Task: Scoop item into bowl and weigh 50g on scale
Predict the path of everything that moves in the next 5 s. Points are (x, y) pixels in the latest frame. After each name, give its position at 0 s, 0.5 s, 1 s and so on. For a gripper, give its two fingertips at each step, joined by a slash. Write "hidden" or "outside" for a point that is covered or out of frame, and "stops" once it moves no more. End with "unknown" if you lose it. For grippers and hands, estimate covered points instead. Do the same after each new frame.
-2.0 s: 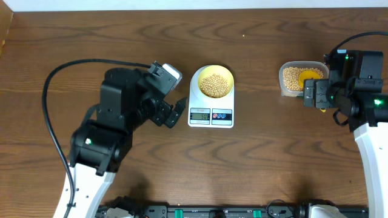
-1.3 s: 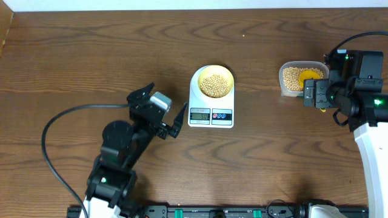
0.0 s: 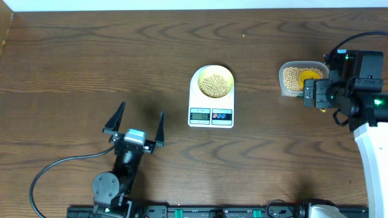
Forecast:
robot's left gripper: (125, 103)/(162, 113) (120, 112)/(156, 120) (121, 115)/(156, 122) (123, 122)/(155, 125) stops

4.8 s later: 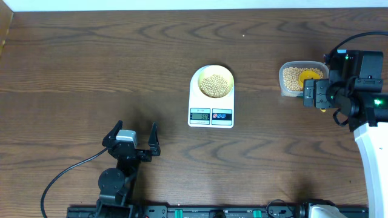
robot's right gripper: (306, 88)/(343, 87) (310, 87)/(349, 85) (328, 99)/(376, 99) (348, 81)/outside (333, 88)/(380, 88) (323, 111)/(367, 110) (308, 114)/(346, 113) (298, 115)/(332, 118) (288, 123)/(324, 119) (292, 123)/(328, 119) (292, 123)/(328, 120)

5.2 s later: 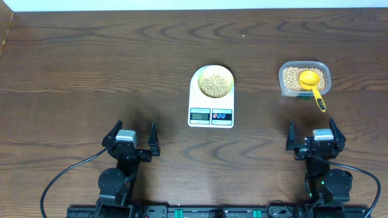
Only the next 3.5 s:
robot's right gripper: (292, 122)/(329, 120) (301, 120)/(338, 123) stops

